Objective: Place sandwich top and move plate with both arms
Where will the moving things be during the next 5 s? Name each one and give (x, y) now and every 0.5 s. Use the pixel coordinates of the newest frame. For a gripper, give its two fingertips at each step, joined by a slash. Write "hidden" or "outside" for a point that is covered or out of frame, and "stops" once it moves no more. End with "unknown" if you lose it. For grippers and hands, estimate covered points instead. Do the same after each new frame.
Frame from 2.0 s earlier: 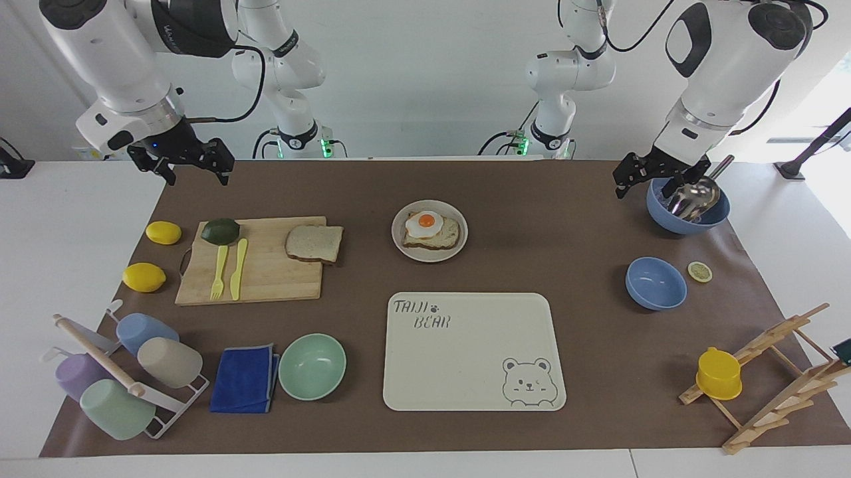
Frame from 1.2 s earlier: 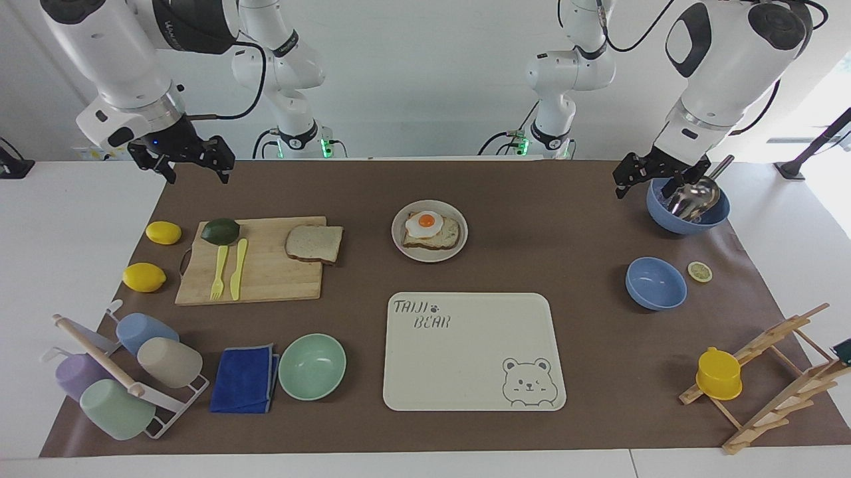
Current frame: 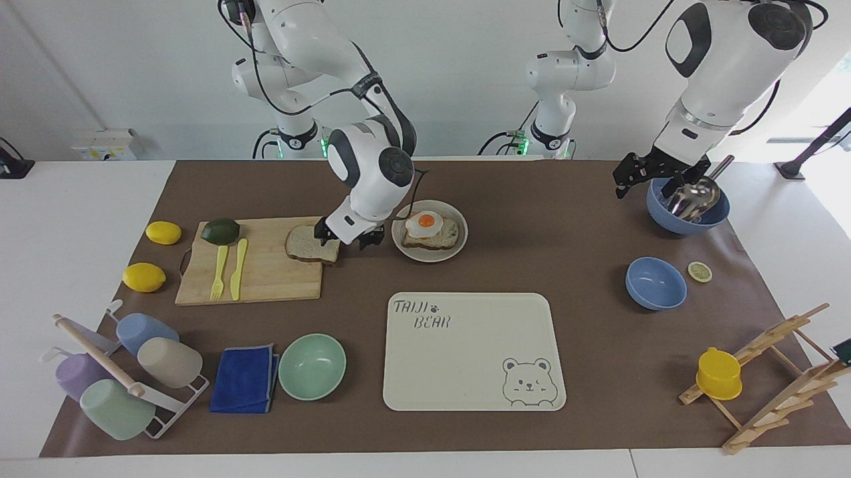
plain bread slice: (314, 243) (314, 243) (313, 243) (310, 243) (312, 242) (363, 232) (422, 226) stops
robot's left gripper: (622, 195)/(665, 193) (622, 195)/(665, 193) (622, 195)/(665, 193) (622, 195)/(665, 193) (622, 195)/(665, 193) (622, 195)/(665, 193) (622, 195)/(665, 193) (622, 195)/(665, 193) (617, 194)/(661, 193) (588, 196)/(629, 197) (496, 218)/(531, 217)
robot's right gripper: (323, 243)/(358, 247) (321, 244)/(354, 248) (318, 242)/(346, 246) (314, 241)/(339, 244) (325, 240)/(331, 241) (385, 216)/(388, 216) (435, 217)/(438, 216) (439, 216)/(451, 215) (393, 209)/(431, 209) (263, 190)/(309, 191) (228, 179)/(275, 179)

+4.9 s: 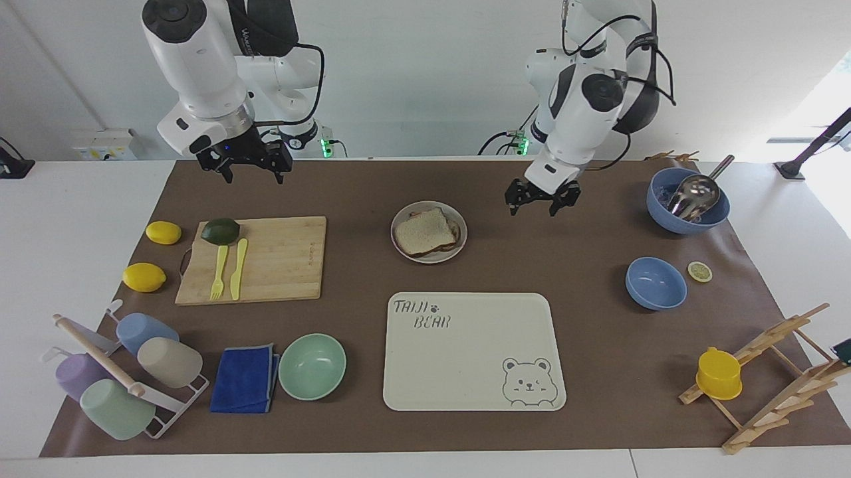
plain bread slice: (424, 232) (424, 232) (424, 232) (425, 231) (425, 232) (438, 237) (463, 266) (474, 320) (477, 338) (479, 348) (479, 351)
round beige plate: (429, 231) (429, 231) (429, 231) (428, 231) (428, 231) (443, 236) (467, 263) (477, 317) (482, 335) (483, 345) (483, 347)
bread slice with fried egg: (431, 231) (431, 231) (431, 231) (431, 231) (431, 231) (445, 236) (470, 263) (480, 318) (484, 336) (485, 345) (484, 347)
robot's left gripper: (516, 213)/(552, 213) (466, 225)/(499, 224) (452, 228)/(480, 228) (456, 228)/(467, 229) (460, 228)/(463, 228) (476, 229)/(478, 229) (509, 254)/(511, 254) (522, 311)/(524, 311) (532, 339)/(533, 339) (525, 339)/(534, 340) (560, 321)/(595, 324)
robot's right gripper: (232, 179)/(279, 180) (205, 182)/(252, 180) (195, 183)/(243, 182) (180, 185)/(227, 185) (178, 185)/(226, 185) (181, 185)/(229, 185) (181, 185)/(229, 184) (182, 185)/(230, 184) (186, 185)/(234, 184) (186, 185)/(234, 184) (193, 186)/(242, 182)

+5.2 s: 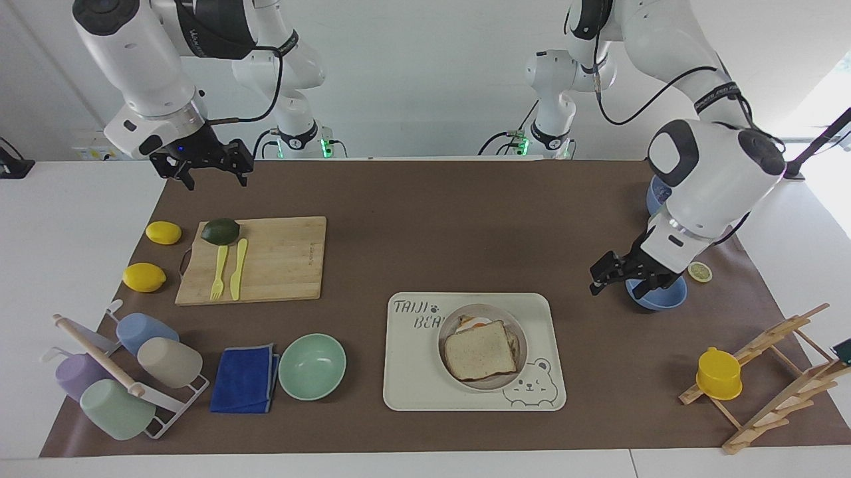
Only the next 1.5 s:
robot's left gripper: (599, 288)/(639, 291) (627, 198)/(673, 200) (632, 178)/(675, 177) (629, 192)/(672, 191)

